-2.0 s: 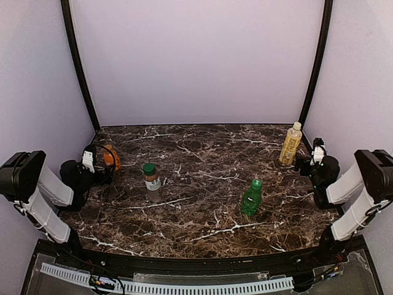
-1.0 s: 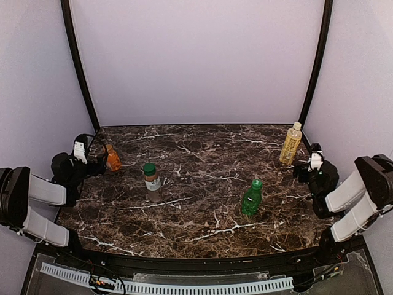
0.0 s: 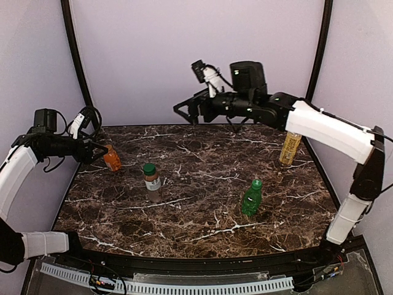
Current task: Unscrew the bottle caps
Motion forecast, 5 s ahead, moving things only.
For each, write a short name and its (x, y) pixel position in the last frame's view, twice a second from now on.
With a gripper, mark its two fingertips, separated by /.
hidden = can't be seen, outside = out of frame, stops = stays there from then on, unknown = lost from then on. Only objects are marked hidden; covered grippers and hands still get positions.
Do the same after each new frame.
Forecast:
glass coffee bottle with white label: (153, 185) (153, 185) (153, 185) (152, 183) (148, 156) (144, 129) (141, 127) (134, 132) (134, 132) (131, 144) (131, 165)
dark green bottle cap: (149, 168) hidden hidden hidden hidden (151, 110) (150, 109) (154, 123) (154, 123) (152, 135) (151, 153)
robot's left gripper: (96, 140)/(107, 150) (97, 146)/(107, 155) (98, 147)/(108, 156) (98, 149)/(108, 159) (123, 143)/(130, 167) (136, 139)/(141, 151) (133, 135)/(137, 144) (125, 127)/(129, 139) (125, 127)/(129, 139) (127, 139)/(130, 152) (129, 166)/(129, 179)
robot's right gripper: (175, 109)/(194, 98) (140, 181)/(154, 162) (143, 175)/(151, 164) (145, 167)/(151, 161) (148, 113)/(154, 111) (147, 111)/(152, 110) (145, 112)/(156, 112) (151, 115)/(163, 118) (152, 121)/(158, 123) (149, 135)/(154, 132) (149, 163)/(148, 150)

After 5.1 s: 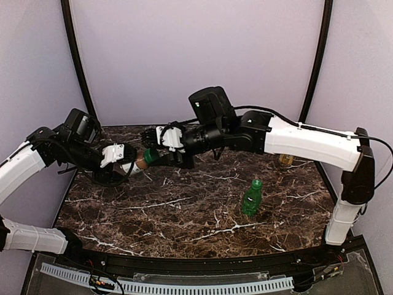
glass coffee bottle with white label: (131, 168) (133, 153) (132, 137) (130, 132) (130, 133) (129, 149) (129, 172) (132, 170) (133, 157) (131, 142) (131, 138)
dark green bottle cap: (151, 156) (153, 130) (149, 122) (147, 118) (147, 119) (147, 137) (147, 160) hidden (150, 140) (147, 124) (148, 122)
robot's left gripper: (129, 167)/(129, 180) (133, 153)/(134, 167) (123, 130)/(129, 142) (122, 129)/(128, 141) (123, 130)/(128, 143) (127, 150)/(129, 164) (126, 176)/(125, 190) (134, 170)/(133, 184) (135, 155)/(137, 170) (129, 137)/(134, 150) (129, 137)/(134, 150)
robot's right gripper: (150, 164)/(148, 151) (149, 173)/(152, 138) (145, 123)/(161, 116) (143, 119)/(152, 119) (145, 121)/(152, 120) (145, 145)/(148, 136) (148, 174)/(146, 160) (149, 184)/(146, 154) (146, 150)/(155, 120) (140, 123)/(156, 117) (140, 121)/(152, 118)

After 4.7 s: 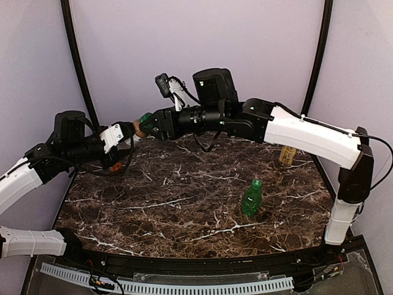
glass coffee bottle with white label: (130, 138) (131, 138) (132, 139) (133, 158) (135, 178) (134, 182) (137, 167) (137, 148) (136, 141) (135, 139) (133, 138)
dark green bottle cap: (147, 121) (148, 122) (149, 123) (152, 146) (155, 170) (161, 170) (189, 132) hidden hidden hidden hidden
robot's left gripper: (129, 137)/(134, 150) (129, 137)/(134, 151) (129, 137)/(134, 150) (133, 156)/(135, 170) (137, 176)/(135, 190) (134, 181)/(131, 196) (133, 174)/(133, 188) (132, 154)/(135, 166) (131, 151)/(136, 163) (131, 150)/(136, 162) (132, 146)/(137, 159)
robot's right gripper: (142, 126)/(153, 122) (141, 120)/(152, 117) (143, 124)/(151, 121) (149, 151)/(152, 141) (155, 178)/(151, 163) (161, 180)/(155, 166) (183, 128)/(186, 118) (215, 160)/(222, 157) (219, 170)/(226, 167) (217, 173)/(228, 168) (198, 147)/(214, 133)

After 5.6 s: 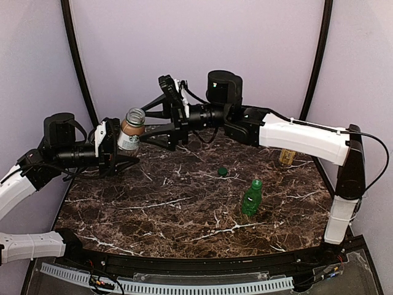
glass coffee bottle with white label: (130, 136) (130, 139) (130, 139) (155, 134) (210, 126) (224, 138) stops
robot's left gripper: (135, 145)/(138, 159) (136, 147)/(138, 161) (136, 149)/(138, 162) (129, 140)/(138, 169) (111, 137)/(125, 164) (88, 155)/(107, 164) (85, 158)/(105, 165) (85, 155)/(105, 160) (90, 142)/(106, 150) (101, 152)/(116, 158) (105, 147)/(114, 150)
robot's right gripper: (140, 138)/(139, 114) (132, 125)/(130, 107) (129, 127)/(127, 115) (137, 127)/(137, 117) (201, 106)/(208, 102) (219, 123)/(226, 120) (220, 126)/(230, 122) (218, 126)/(235, 119) (220, 99)/(238, 92) (210, 107)/(227, 98) (210, 110)/(227, 100)

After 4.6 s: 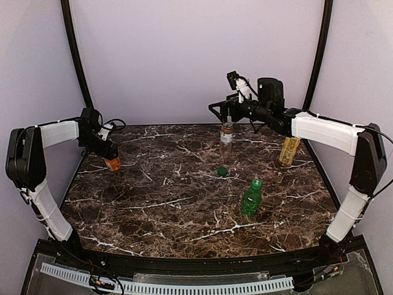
small orange bottle: (112, 158) (112, 158) (112, 155) (123, 147) (133, 140) (135, 130) (137, 119) (135, 119) (134, 121) (133, 126) (132, 131)
robot's left gripper: (101, 150)/(117, 156) (106, 148)/(114, 150) (109, 142)/(115, 145) (128, 120)/(131, 128) (131, 123)/(133, 131) (129, 114)/(135, 131) (120, 129)/(126, 149) (129, 115)/(133, 136) (133, 116)/(136, 126) (131, 119)/(135, 130) (129, 126)/(135, 138)
robot's right gripper: (210, 108)/(227, 99) (210, 110)/(227, 100) (202, 114)/(217, 101) (151, 148)/(157, 125) (138, 153)/(142, 137) (138, 149)/(139, 142) (140, 135)/(141, 126) (139, 132)/(140, 123) (137, 134)/(137, 124) (143, 140)/(147, 118) (124, 113)/(139, 95)

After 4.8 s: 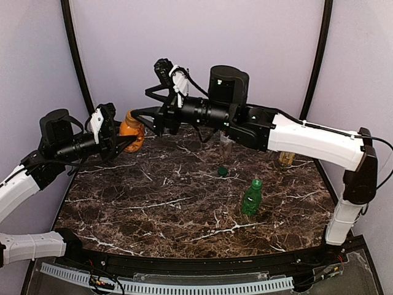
small orange bottle: (132, 131) (132, 132) (132, 133) (133, 134) (132, 131) (131, 130) (128, 130) (125, 129) (125, 129) (128, 141) (135, 170)
robot's left gripper: (129, 125)/(135, 137) (129, 126)/(135, 138) (127, 125)/(137, 144) (129, 132)/(139, 153) (129, 132)/(138, 150) (129, 132)/(136, 146) (115, 124)/(123, 138) (114, 123)/(122, 137) (114, 123)/(122, 137) (119, 134)/(126, 149) (135, 170)/(135, 187)
robot's right gripper: (133, 114)/(147, 94) (123, 121)/(135, 108) (126, 122)/(133, 114) (127, 122)/(133, 114) (127, 119)/(133, 111) (127, 122)/(139, 109) (134, 111)/(153, 106) (132, 120)/(148, 117) (133, 124)/(143, 123) (134, 135)/(141, 131) (133, 160)/(133, 160)

